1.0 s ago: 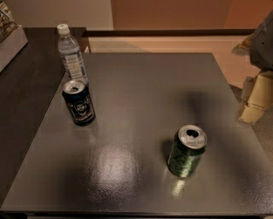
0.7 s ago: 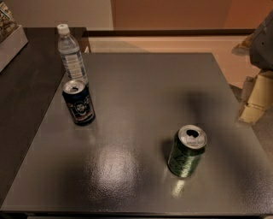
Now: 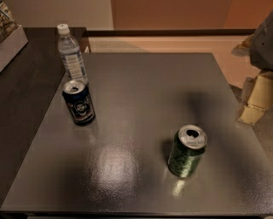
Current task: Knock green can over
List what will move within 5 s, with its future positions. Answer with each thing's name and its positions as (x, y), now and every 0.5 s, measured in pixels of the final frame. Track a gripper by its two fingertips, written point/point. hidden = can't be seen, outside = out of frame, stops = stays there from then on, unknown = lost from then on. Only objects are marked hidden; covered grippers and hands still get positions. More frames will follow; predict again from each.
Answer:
green soda can: (187, 151) (187, 151) (187, 151) (187, 151) (187, 151) (187, 151) (187, 151) (187, 147) (189, 138) (195, 126) (202, 124)
robot gripper: (233, 52)/(242, 124) (229, 62)/(237, 137) (221, 77)/(229, 156) (201, 99)/(211, 183) (188, 112)/(195, 200) (185, 112)/(186, 193) (184, 115)/(181, 182) (180, 125)/(176, 161) (181, 116)/(176, 148) (184, 107)/(180, 137) (189, 108)/(189, 137)

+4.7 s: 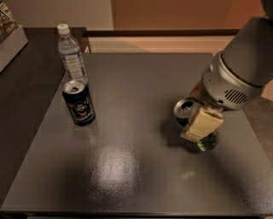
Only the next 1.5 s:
green soda can: (196, 124) (205, 124) (207, 126) (206, 128)
robot gripper: (185, 107)/(183, 136) (191, 109)/(192, 138) (192, 111)/(195, 140) (191, 113)/(195, 143)

